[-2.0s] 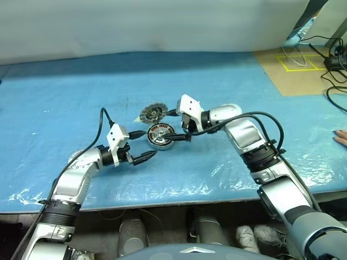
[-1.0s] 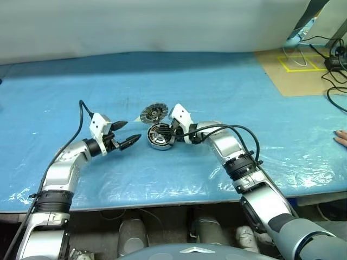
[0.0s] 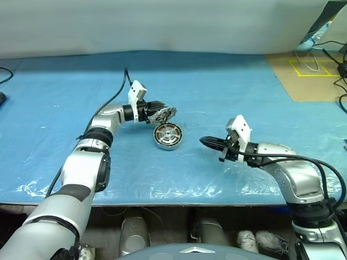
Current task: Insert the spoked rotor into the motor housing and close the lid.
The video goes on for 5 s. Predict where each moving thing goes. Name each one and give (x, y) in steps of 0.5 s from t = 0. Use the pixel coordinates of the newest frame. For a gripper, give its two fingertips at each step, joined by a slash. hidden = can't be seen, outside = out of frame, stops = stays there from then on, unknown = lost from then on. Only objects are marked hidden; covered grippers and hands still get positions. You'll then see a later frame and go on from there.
round silver motor housing: (168, 136) (168, 137) (167, 137) (166, 137) (164, 137) (164, 136) (166, 136) (166, 135) (167, 132) (167, 130) (166, 128)
round silver housing lid: (163, 115) (168, 135) (167, 134) (166, 134) (164, 134) (163, 134) (166, 133) (165, 131) (167, 128) (166, 127) (166, 125)
left gripper: (167, 107)/(164, 104) (179, 135)/(178, 128) (176, 113)/(174, 106) (152, 129)/(150, 122) (143, 139)/(141, 132) (144, 139)/(141, 132) (147, 137)/(144, 130) (148, 137)/(145, 130) (150, 136)/(147, 128) stops
right gripper: (200, 140)/(201, 139) (205, 139)/(207, 138) (196, 122)/(198, 120) (168, 135)/(174, 118) (160, 144)/(166, 122) (160, 142)/(165, 124) (163, 140)/(168, 123) (163, 138)/(168, 122) (165, 134)/(170, 119) (164, 133)/(170, 118) (163, 130)/(170, 116)

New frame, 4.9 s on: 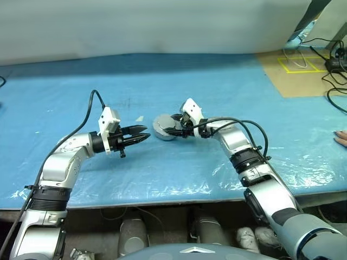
round silver motor housing: (166, 128) (165, 126) (165, 126) (168, 132) (173, 141) (173, 141) (172, 141) (172, 141) (172, 141) stops
round silver housing lid: (166, 125) (165, 124) (164, 123) (168, 129) (172, 138) (172, 138) (172, 138) (171, 138) (172, 138) (172, 138) (175, 137)
left gripper: (151, 134)/(147, 127) (150, 134)/(147, 127) (149, 132)/(145, 125) (149, 130)/(146, 123) (157, 130)/(154, 123) (165, 129)/(163, 125) (164, 128)/(163, 127) (164, 131)/(163, 130) (163, 134)/(162, 132) stops
right gripper: (163, 130)/(170, 116) (160, 128)/(169, 116) (160, 128)/(169, 116) (164, 135)/(171, 121) (169, 145)/(174, 129) (169, 145)/(175, 129) (168, 145)/(174, 129) (168, 145)/(174, 128) (168, 144)/(175, 128) (169, 144)/(175, 128) (171, 138)/(180, 122)

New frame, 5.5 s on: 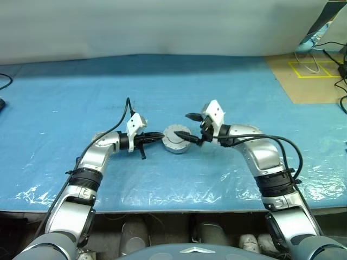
round silver motor housing: (177, 140) (176, 139) (175, 138) (172, 135) (169, 131) (167, 120) (165, 109) (164, 104) (164, 105) (160, 107) (157, 109)
round silver housing lid: (177, 136) (176, 136) (175, 135) (172, 132) (169, 129) (167, 118) (165, 107) (164, 102) (164, 103) (160, 105) (157, 108)
left gripper: (165, 136)/(164, 134) (164, 137)/(163, 135) (164, 137)/(163, 136) (164, 138)/(162, 137) (161, 137)/(160, 137) (158, 128)/(156, 130) (155, 118)/(152, 122) (161, 105)/(157, 112) (171, 97)/(166, 106) (169, 98)/(164, 107) (165, 101)/(160, 109)
right gripper: (173, 132)/(185, 115) (180, 134)/(186, 130) (180, 139)/(182, 142) (176, 134)/(179, 139) (177, 131)/(179, 137) (176, 120)/(178, 127) (176, 110)/(178, 117) (175, 105)/(177, 112) (175, 106)/(177, 113) (172, 107)/(174, 114) (171, 105)/(174, 113)

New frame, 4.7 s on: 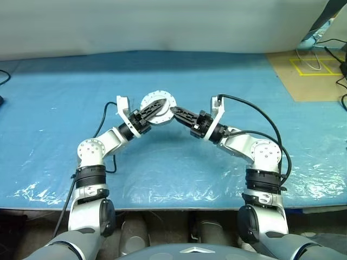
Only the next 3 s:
round silver motor housing: (158, 108) (156, 109) (141, 107) (124, 110) (112, 113) stops
round silver housing lid: (158, 107) (156, 108) (141, 105) (124, 108) (111, 110) stops
left gripper: (166, 99)/(162, 108) (163, 102)/(159, 110) (147, 98)/(143, 108) (125, 99)/(121, 112) (101, 96)/(90, 114) (117, 113)/(88, 122) (131, 124)/(86, 125)
right gripper: (170, 108)/(172, 115) (172, 103)/(176, 111) (174, 102)/(177, 109) (175, 104)/(178, 109) (181, 108)/(186, 111) (206, 121)/(226, 122) (225, 131)/(258, 131)

